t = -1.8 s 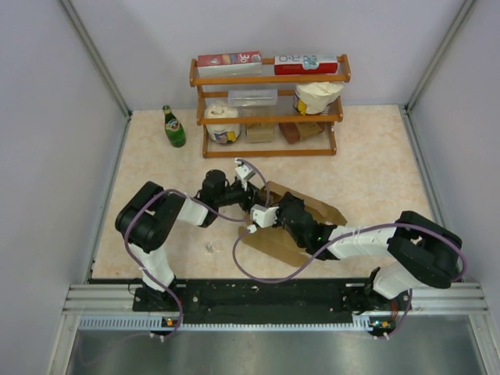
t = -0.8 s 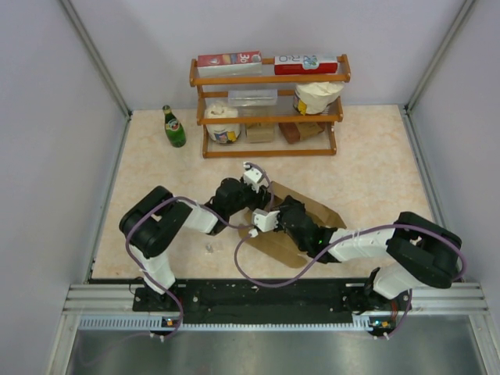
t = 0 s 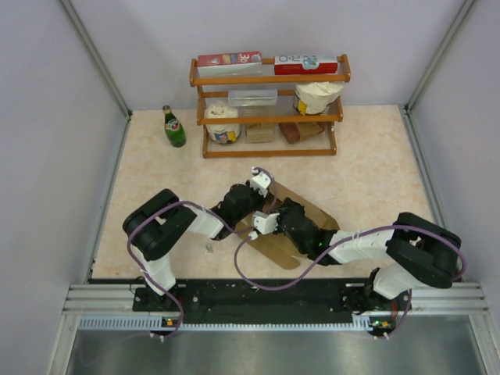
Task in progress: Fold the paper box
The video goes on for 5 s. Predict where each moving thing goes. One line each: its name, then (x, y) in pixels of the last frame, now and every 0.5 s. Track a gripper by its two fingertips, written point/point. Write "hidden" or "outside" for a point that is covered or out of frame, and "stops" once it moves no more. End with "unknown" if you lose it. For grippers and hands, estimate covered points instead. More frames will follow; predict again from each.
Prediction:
robot's left gripper: (270, 193)/(270, 193) (263, 189)/(274, 197) (257, 198)/(270, 207) (257, 204)/(269, 213) (254, 212)/(258, 215) (256, 222)/(256, 222) (257, 225)/(257, 225) (257, 225)/(257, 225) (257, 210)/(257, 210) (241, 192)/(241, 192) (243, 192)/(243, 192)
robot's right gripper: (285, 201)/(286, 198) (284, 202)/(285, 198) (280, 206)/(284, 192) (274, 207)/(287, 188) (292, 166)/(294, 166) (281, 185)/(282, 185) (278, 191)/(278, 191) (278, 193)/(278, 193) (291, 179)/(296, 178) (325, 213)/(337, 215) (334, 222)/(347, 225)

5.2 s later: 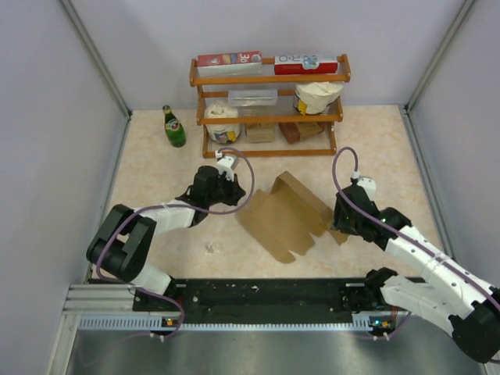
brown cardboard box blank: (288, 216) (290, 209) (290, 209) (290, 209) (284, 208) (279, 208) (279, 210) (278, 212) (276, 213) stops
robot's left gripper: (244, 192)/(244, 192) (244, 190)/(244, 190) (247, 185)/(247, 185) (253, 166)/(253, 166) (257, 174)/(257, 174) (253, 185)/(253, 185) (250, 199)/(250, 199) (240, 200)/(240, 200) (234, 183)/(234, 183) (245, 191)/(245, 191) (247, 190)/(247, 190)
robot's right gripper: (335, 222)/(349, 224) (336, 222)/(351, 225) (336, 222)/(350, 224) (336, 231)/(341, 232) (335, 225)/(335, 225) (326, 204)/(326, 204) (320, 193)/(320, 193) (316, 189)/(316, 189) (315, 188)/(315, 188) (314, 189)/(314, 189) (313, 192)/(313, 192)

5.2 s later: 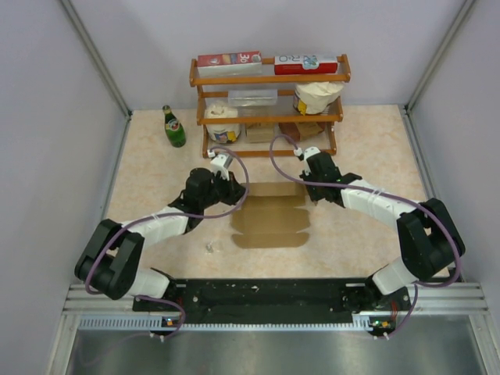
robot's left gripper: (247, 189)/(247, 189) (246, 177)/(246, 177) (225, 176)/(226, 177) (200, 185)/(221, 185) (188, 195)/(210, 192) (189, 192)/(209, 188) (230, 166)/(238, 168) (254, 172)/(254, 172) (254, 183)/(254, 183) stops
robot's right gripper: (313, 191)/(313, 191) (310, 195)/(318, 192) (311, 182)/(328, 177) (312, 182)/(333, 178) (288, 199)/(305, 194) (268, 210)/(286, 204) (308, 189)/(321, 190) (307, 195)/(310, 195) (310, 197)/(311, 197) (310, 195)/(312, 195) (308, 199)/(309, 199)

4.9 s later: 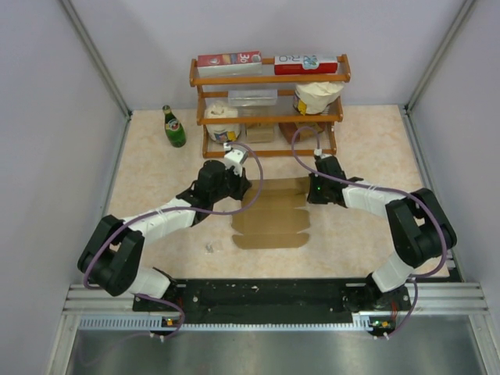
robot's right gripper: (309, 199)/(310, 199) (303, 198)/(304, 198) (296, 197)/(297, 197) (291, 200)/(292, 200) (291, 198)/(293, 198) (303, 191)/(305, 191) (295, 188)/(297, 188) (290, 188)/(292, 188) (299, 192)/(301, 192) (300, 192)/(302, 192) (291, 192)/(293, 192)

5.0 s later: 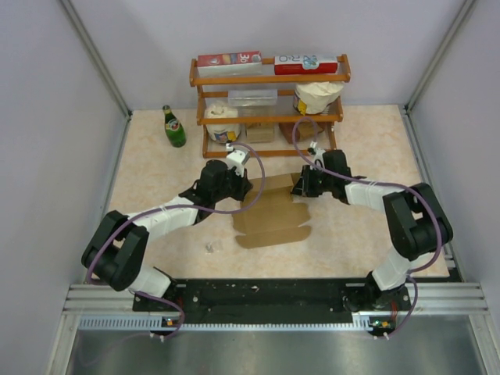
robot's right gripper: (291, 192)/(293, 192) (287, 195)/(288, 195) (286, 197)/(288, 197) (303, 186)/(315, 186) (312, 179)/(327, 174) (310, 178)/(319, 173) (307, 182)/(311, 181) (308, 186)/(313, 185) (313, 188)/(314, 188) (310, 190)/(310, 190) (300, 194)/(300, 194)

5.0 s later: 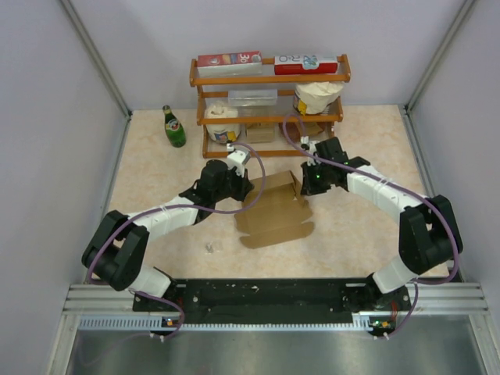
brown cardboard box blank: (273, 209) (270, 210) (270, 210) (270, 210) (268, 211) (265, 211) (262, 212) stops
robot's left gripper: (253, 186)/(253, 186) (253, 186)/(253, 186) (254, 186)/(254, 186) (254, 187)/(254, 187) (254, 187)/(254, 187) (254, 187)/(254, 187) (251, 184)/(253, 185) (238, 167)/(245, 169) (230, 172)/(246, 176) (232, 176)/(248, 180) (235, 177)/(249, 181)
robot's right gripper: (301, 194)/(301, 194) (295, 202)/(298, 201) (294, 197)/(305, 193) (312, 176)/(315, 175) (295, 186)/(299, 185) (289, 196)/(296, 192) (287, 198)/(294, 194) (285, 201)/(293, 195) (281, 201)/(290, 194) (280, 199)/(289, 192) (277, 198)/(286, 190)

